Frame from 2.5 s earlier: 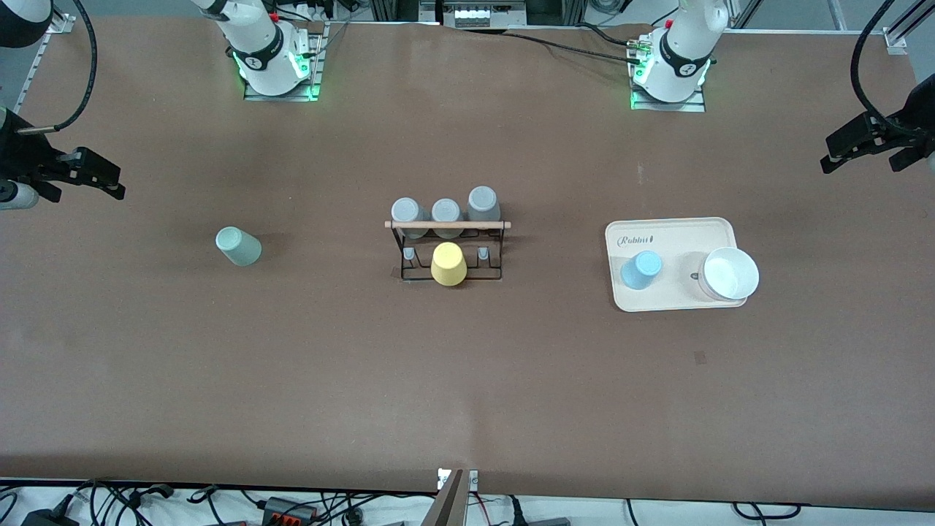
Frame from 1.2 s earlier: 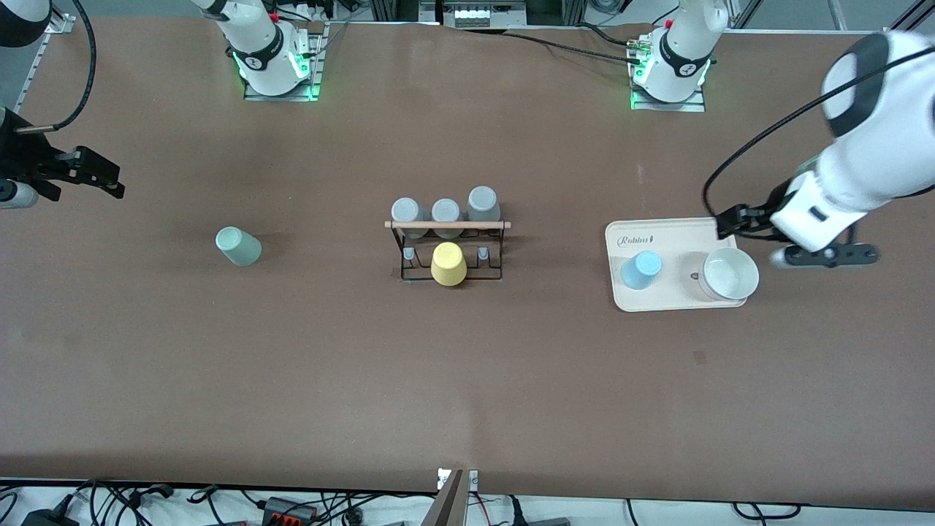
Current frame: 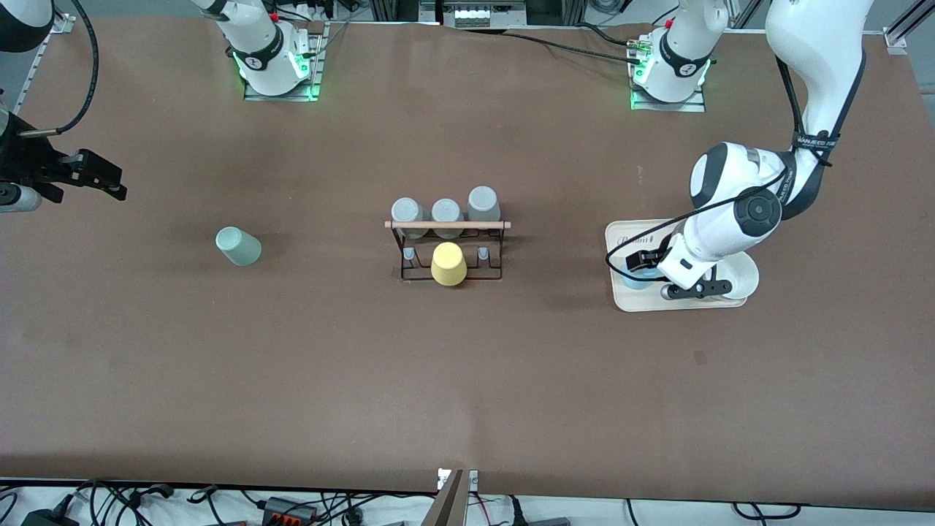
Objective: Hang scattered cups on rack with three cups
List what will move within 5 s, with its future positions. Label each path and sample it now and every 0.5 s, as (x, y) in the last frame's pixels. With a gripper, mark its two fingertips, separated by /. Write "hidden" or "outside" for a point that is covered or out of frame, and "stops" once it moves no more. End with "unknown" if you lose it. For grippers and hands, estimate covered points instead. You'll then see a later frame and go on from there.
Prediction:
blue cup: (640, 270) (637, 272) (638, 274) (647, 283) (628, 287) (564, 278) (515, 271) (499, 263) (489, 255) (488, 257) hidden
robot's left gripper: (632, 269)/(670, 265) (623, 262)/(660, 258) (628, 262)/(654, 260) (644, 273)/(671, 271) (616, 274)/(645, 268) (544, 266)/(572, 255) (496, 261)/(522, 248) (482, 248)/(508, 235) (474, 243)/(500, 230) (476, 249)/(500, 236) (469, 250)/(494, 237)

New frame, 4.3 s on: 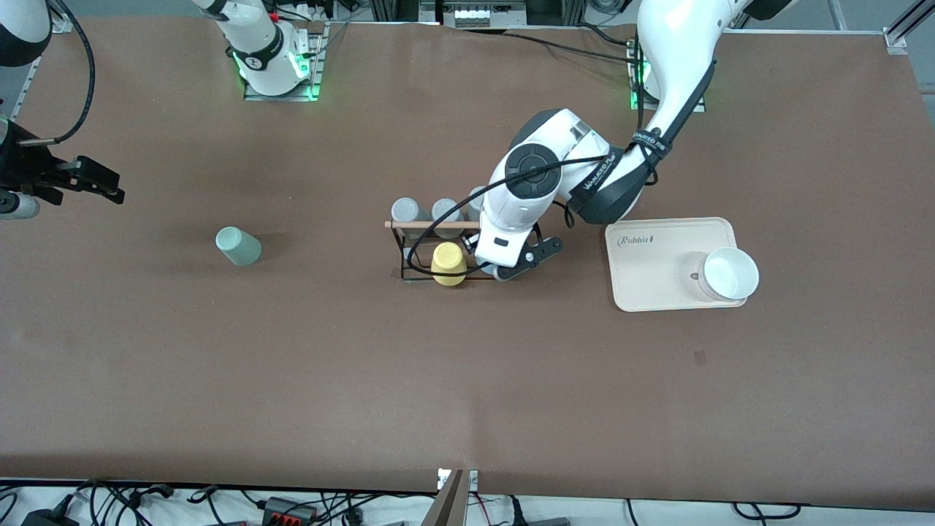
robot's left gripper: (477, 247)/(502, 234) (472, 249)/(496, 236) (468, 251)/(493, 238) (467, 253)/(494, 239) (467, 260)/(501, 243) (483, 254)/(507, 242) (547, 258)/(572, 245) (663, 262)/(696, 250) (760, 251)/(809, 243) (793, 233)/(855, 229) (835, 218)/(902, 217)
robot's right gripper: (63, 200)/(119, 199) (58, 199)/(114, 199) (58, 199)/(114, 199) (58, 199)/(114, 199) (58, 199)/(114, 199) (69, 206)/(125, 205) (86, 215)/(139, 214) (159, 248)/(207, 241) (192, 261)/(235, 257) (199, 249)/(239, 248) (209, 243)/(248, 242)

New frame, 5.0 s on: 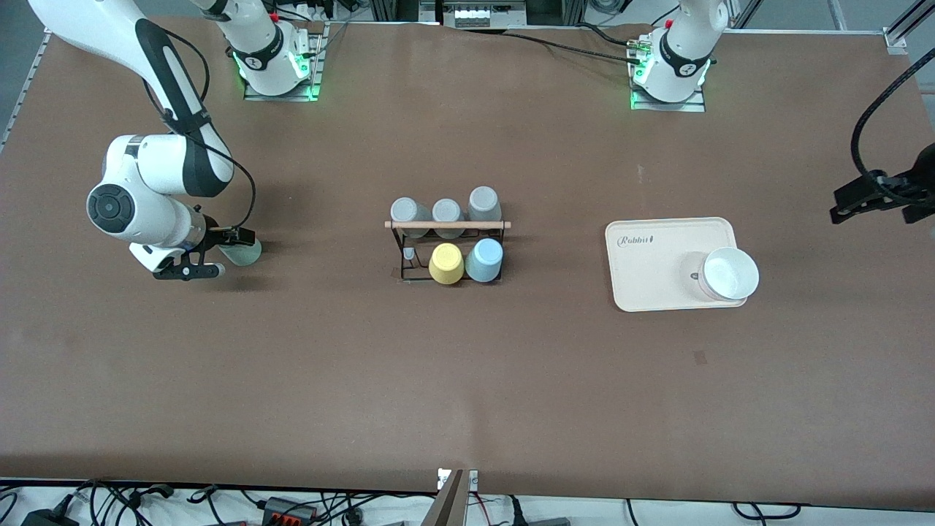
pale green cup: (238, 245) (238, 245) (236, 248) (226, 257) (279, 266) (358, 260) (399, 259) (408, 259) stops
robot's left gripper: (835, 218)/(902, 217) (836, 197)/(902, 197) (831, 198)/(895, 197) (828, 197)/(891, 197) (828, 196)/(892, 197) (824, 203)/(887, 203) stops
robot's right gripper: (209, 243)/(248, 242) (213, 245)/(251, 244) (216, 245)/(246, 245) (203, 256)/(232, 255) (254, 264)/(285, 262) (342, 252)/(374, 252) (378, 249)/(410, 250) (391, 245)/(422, 247) (389, 252)/(418, 254) stops

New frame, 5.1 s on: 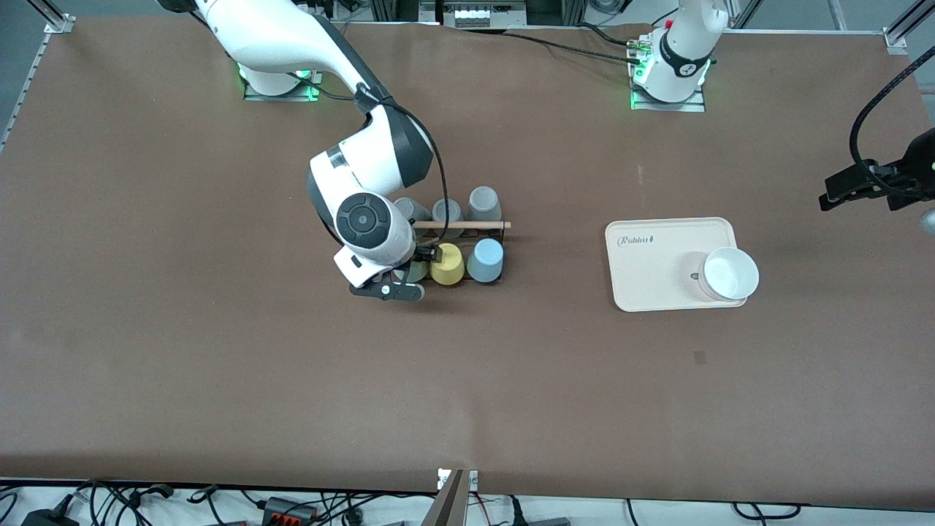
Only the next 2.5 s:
robot's right gripper: (384, 254)/(426, 258) (343, 262)/(389, 272) (198, 286)/(246, 298) (54, 275)/(111, 280) (30, 257)/(93, 258) (62, 218)/(119, 218)

